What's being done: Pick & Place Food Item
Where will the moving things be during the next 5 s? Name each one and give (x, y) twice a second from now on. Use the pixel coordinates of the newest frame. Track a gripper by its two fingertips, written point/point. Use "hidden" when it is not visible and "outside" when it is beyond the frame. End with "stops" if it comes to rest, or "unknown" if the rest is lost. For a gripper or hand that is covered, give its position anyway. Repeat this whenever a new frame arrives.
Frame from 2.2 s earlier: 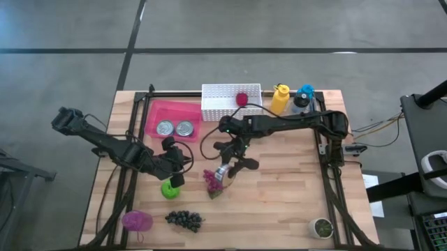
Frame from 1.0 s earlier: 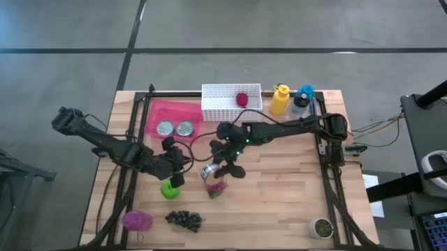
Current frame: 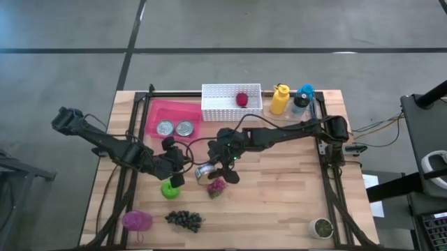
silver tin can: (205, 174) (205, 173) (204, 172) (204, 172) (204, 172) (204, 172) (204, 171) (207, 170) (210, 167) (210, 161) (208, 157)
robot's left gripper: (191, 159)/(191, 161) (191, 159)/(191, 161) (191, 159)/(191, 161) (190, 153)/(193, 161) (190, 153)/(193, 163) (190, 153)/(194, 163) (190, 151)/(195, 165) (189, 149)/(196, 167) (189, 149)/(196, 167) (190, 149)/(196, 167) (196, 149)/(202, 167)
robot's right gripper: (209, 177)/(206, 170) (208, 177)/(206, 170) (207, 177)/(204, 169) (207, 177)/(204, 169) (207, 177)/(204, 169) (207, 176)/(204, 169) (207, 175)/(204, 168) (210, 175)/(207, 168) (213, 173)/(209, 166) (213, 164)/(212, 156) (210, 161)/(210, 153)

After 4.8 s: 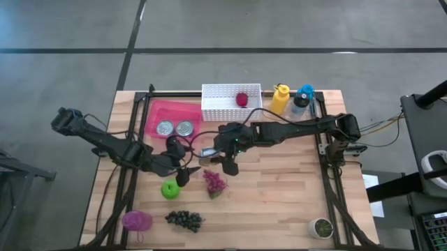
robot's left gripper: (195, 150)/(201, 167) (197, 147)/(203, 166) (199, 147)/(204, 166) (200, 148)/(204, 164) (203, 152)/(205, 161) stops

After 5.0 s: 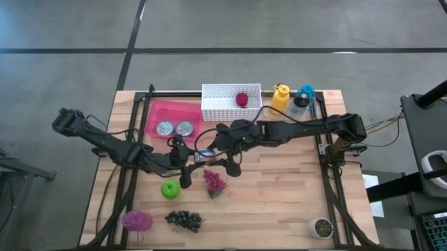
silver tin can: (205, 157) (205, 156) (201, 150) (193, 140) (186, 129) stops
robot's left gripper: (203, 153)/(205, 162) (203, 152)/(205, 162) (202, 152)/(205, 161) (189, 136)/(193, 143) (181, 126)/(186, 132) (181, 125)/(186, 129) (183, 127)/(188, 131) stops
robot's right gripper: (209, 166)/(207, 153) (211, 167)/(207, 150) (218, 162)/(214, 146) (223, 169)/(217, 153) stops

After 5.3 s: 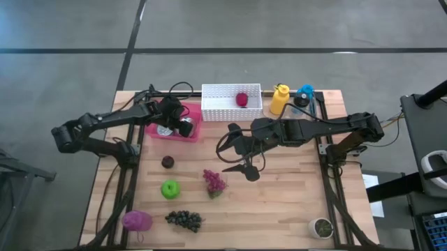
robot's left gripper: (183, 126)/(190, 129) (180, 125)/(187, 128) (178, 125)/(184, 129) (180, 125)/(186, 129) (178, 123)/(186, 128) (170, 119)/(179, 124) (169, 119)/(178, 124) (172, 121)/(179, 128) (180, 135)/(182, 145) (184, 143)/(184, 153) (186, 145)/(186, 155)
robot's right gripper: (223, 171)/(217, 153) (223, 170)/(217, 154) (223, 170)/(217, 153) (223, 171)/(217, 153) (223, 170)/(217, 153) (222, 170)/(216, 153) (222, 171)/(216, 153) (226, 172)/(220, 155) (228, 179)/(223, 165) (227, 185)/(222, 171) (220, 184)/(216, 173)

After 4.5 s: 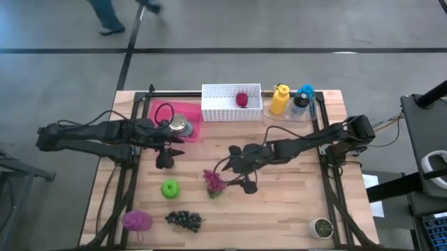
red grape bunch: (214, 183) (214, 183) (214, 183) (214, 183) (214, 183) (214, 183) (214, 183) (214, 183) (214, 183) (216, 180) (219, 168)
robot's right gripper: (227, 185)/(222, 171) (220, 184)/(216, 173) (214, 182)/(211, 172) (215, 182)/(212, 174) (215, 183)/(212, 175) (215, 184)/(212, 176) (215, 185)/(212, 177) (212, 185)/(210, 178) (211, 182)/(211, 181) (210, 180)/(210, 180) (213, 165)/(213, 164)

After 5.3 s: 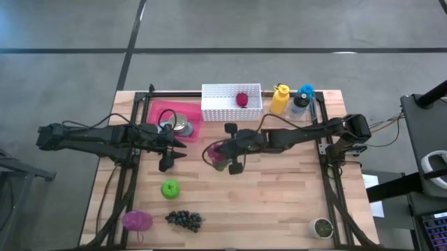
red grape bunch: (219, 156) (219, 123) (228, 104) (231, 99) (230, 100) (231, 103) stops
robot's right gripper: (214, 151)/(214, 150) (218, 115)/(218, 115) (230, 87)/(230, 87) (231, 89)/(231, 89) (230, 91)/(230, 91) (229, 92)/(230, 91) (227, 94)/(232, 89) (228, 97)/(233, 90) (227, 129)/(228, 125) (227, 163)/(227, 163) (226, 176)/(226, 176)

